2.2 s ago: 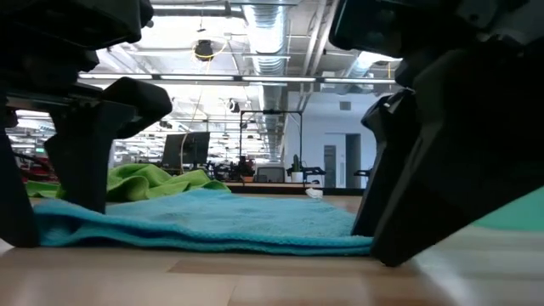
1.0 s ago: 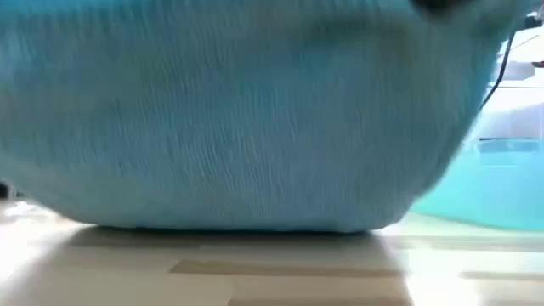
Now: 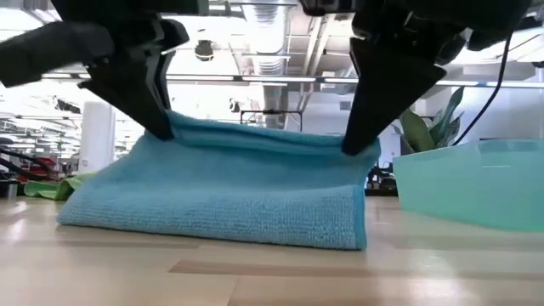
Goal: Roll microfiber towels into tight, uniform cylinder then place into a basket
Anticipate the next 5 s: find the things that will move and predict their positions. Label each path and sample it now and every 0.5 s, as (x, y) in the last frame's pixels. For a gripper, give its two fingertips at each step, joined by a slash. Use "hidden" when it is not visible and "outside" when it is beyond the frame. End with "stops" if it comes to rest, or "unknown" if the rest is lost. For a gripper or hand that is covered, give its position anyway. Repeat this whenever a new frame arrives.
blue microfiber towel: (228, 187) (231, 192) (236, 199) (236, 207) (234, 212) (233, 212) (233, 212) (233, 212) (233, 212) (233, 212) (227, 215)
left gripper: (166, 139)/(173, 133) (170, 153)/(176, 147) (157, 153)/(168, 143) (142, 142)/(153, 134) (155, 141)/(163, 134) (168, 115)/(175, 109) (139, 76)/(146, 71) (128, 72)/(135, 67) (139, 105)/(146, 99) (163, 173)/(170, 167) (144, 200)/(153, 197)
right gripper: (350, 154)/(349, 146) (344, 171)/(343, 164) (345, 176)/(345, 168) (342, 179)/(343, 171) (350, 158)/(349, 151) (373, 114)/(369, 108) (349, 69)/(343, 63) (327, 63)/(320, 56) (315, 94)/(308, 86) (305, 158)/(298, 150) (339, 213)/(333, 206)

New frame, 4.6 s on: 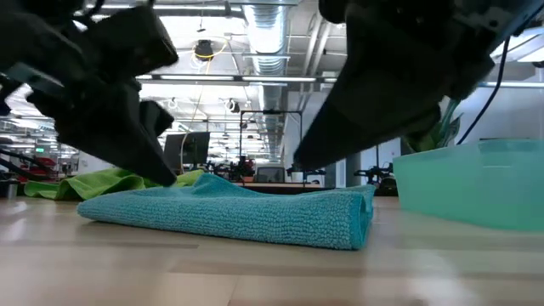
blue microfiber towel: (233, 212) (226, 215) (202, 216) (197, 215) (197, 215) (197, 215) (197, 215) (197, 215) (197, 215) (191, 214) (177, 213)
left gripper: (167, 186)/(174, 180) (139, 204)/(148, 201) (89, 202)/(99, 199) (96, 144)/(102, 138) outside outside outside (66, 177)/(110, 165) (41, 207)/(90, 190) (36, 225)/(82, 207) (20, 227)/(81, 208)
right gripper: (303, 171)/(297, 163) (348, 224)/(342, 217) (359, 217)/(351, 211) (365, 122)/(360, 116) outside outside outside (364, 49)/(357, 41) (343, 136)/(330, 127) (356, 247)/(335, 219) (329, 251)/(321, 223)

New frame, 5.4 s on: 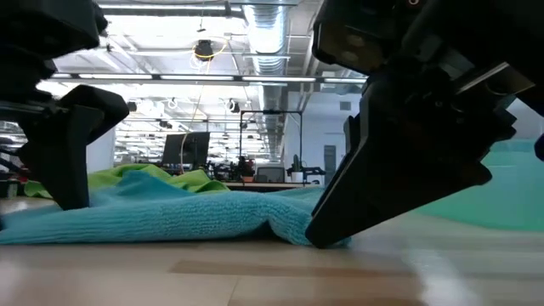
blue microfiber towel: (170, 213) (168, 213) (165, 214) (180, 232) (178, 225) (135, 222) (114, 217) (109, 217) (104, 212) (100, 198) (98, 192)
left gripper: (0, 229)/(78, 210) (0, 228)/(76, 207) (0, 231)/(74, 213) outside outside outside outside outside outside (0, 153)/(12, 140) (18, 113)/(46, 113)
right gripper: (317, 246)/(314, 223) (316, 246)/(314, 223) (316, 246)/(315, 223) (376, 277)/(364, 247) (355, 224)/(334, 205) (281, 207)/(277, 195) (250, 196)/(265, 192) (247, 204)/(263, 203) (246, 209)/(263, 209) stops

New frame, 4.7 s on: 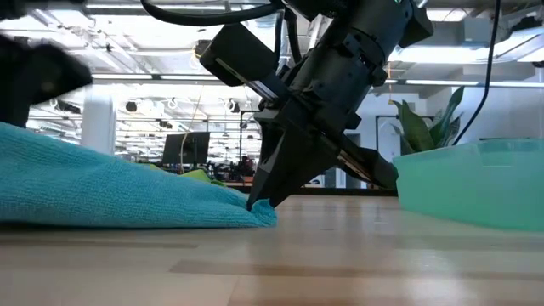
blue microfiber towel: (98, 192) (98, 192) (106, 206) (117, 208) (121, 210) (124, 210) (127, 208) (130, 207) (128, 210) (129, 212) (126, 215)
left gripper: (0, 153)/(12, 140) (30, 87)/(68, 95) (50, 190)/(79, 181) (10, 226)/(38, 208) (1, 232)/(26, 212) (0, 232)/(23, 212) (0, 232)/(22, 213) (0, 232)/(15, 213) (0, 229)/(6, 210) (0, 229)/(9, 209) (0, 229)/(11, 209)
right gripper: (249, 210)/(265, 210) (250, 210)/(266, 210) (251, 211)/(267, 210) (242, 209)/(259, 209) (234, 206)/(268, 210) (249, 199)/(278, 205) (270, 168)/(287, 177) (276, 67)/(285, 83) (239, 45)/(243, 66) (221, 31)/(222, 64) (226, 168)/(217, 159)

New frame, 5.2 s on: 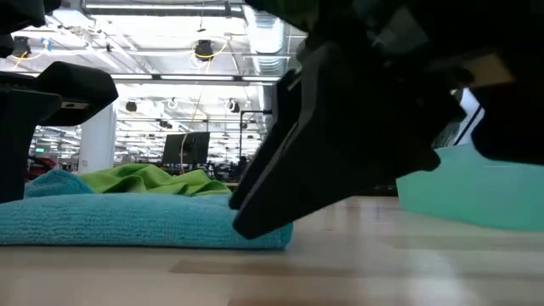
blue microfiber towel: (124, 218) (124, 216) (119, 211) (117, 209) (117, 211) (118, 214) (118, 207) (116, 193) (109, 191) (91, 220) (86, 214)
left gripper: (0, 229)/(11, 209) (0, 229)/(13, 211) outside (0, 153)/(20, 141) (0, 193)/(13, 178) outside outside outside outside outside outside
right gripper: (244, 236)/(234, 207) (243, 233)/(246, 212) (243, 230)/(246, 211) (243, 229)/(246, 211) (243, 229)/(246, 211) (246, 232)/(248, 213) (238, 204)/(246, 191) (221, 155)/(239, 154) (207, 141)/(234, 147) (200, 220)/(234, 220) (196, 221)/(233, 222)

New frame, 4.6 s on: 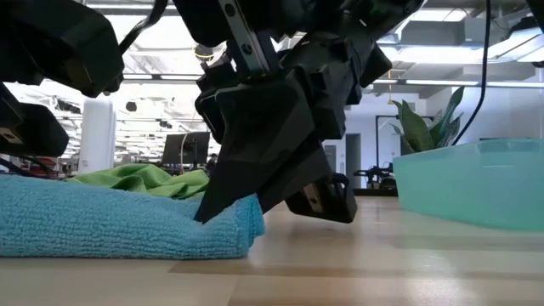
blue microfiber towel: (90, 220) (85, 213) (83, 210) (83, 211) (81, 215) (78, 217) (83, 215) (87, 205) (91, 195) (91, 197) (87, 212)
right gripper: (198, 222)/(234, 221) (196, 221)/(233, 222) (195, 221)/(232, 223) (195, 221)/(232, 223) (186, 220)/(226, 223) (172, 214)/(219, 221) (169, 204)/(228, 218) (229, 179)/(254, 194) (198, 75)/(213, 106) (170, 124)/(188, 149) (170, 205)/(192, 217)

